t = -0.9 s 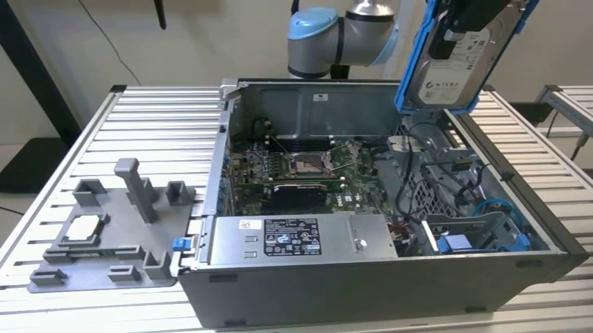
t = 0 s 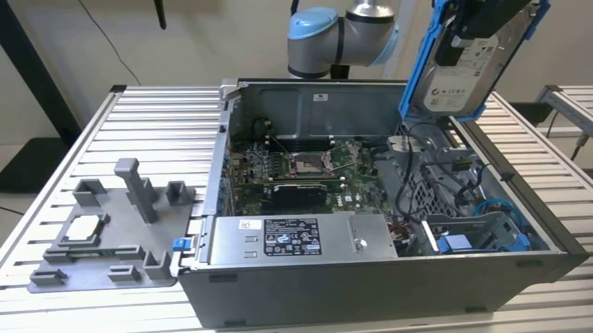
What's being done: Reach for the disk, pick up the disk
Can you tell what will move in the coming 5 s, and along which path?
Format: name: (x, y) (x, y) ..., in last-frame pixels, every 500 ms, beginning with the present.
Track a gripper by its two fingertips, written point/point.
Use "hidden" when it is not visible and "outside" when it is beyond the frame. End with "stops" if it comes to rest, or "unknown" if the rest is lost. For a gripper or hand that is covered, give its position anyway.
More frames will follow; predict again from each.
hard drive in blue caddy: (471, 53) (477, 58) (484, 63) (491, 69) (498, 76) (505, 83) (510, 95) (516, 107) (525, 121) (533, 133) (537, 143)
gripper: (468, 71)/(468, 71) (474, 76)/(474, 76) (480, 82)/(480, 82) (487, 89)/(487, 89) (493, 97)/(493, 97) (499, 105)/(499, 105) (499, 115)/(499, 115) (507, 126)/(507, 126) (518, 140)/(518, 140) (524, 152)/(524, 152) (528, 162)/(528, 162)

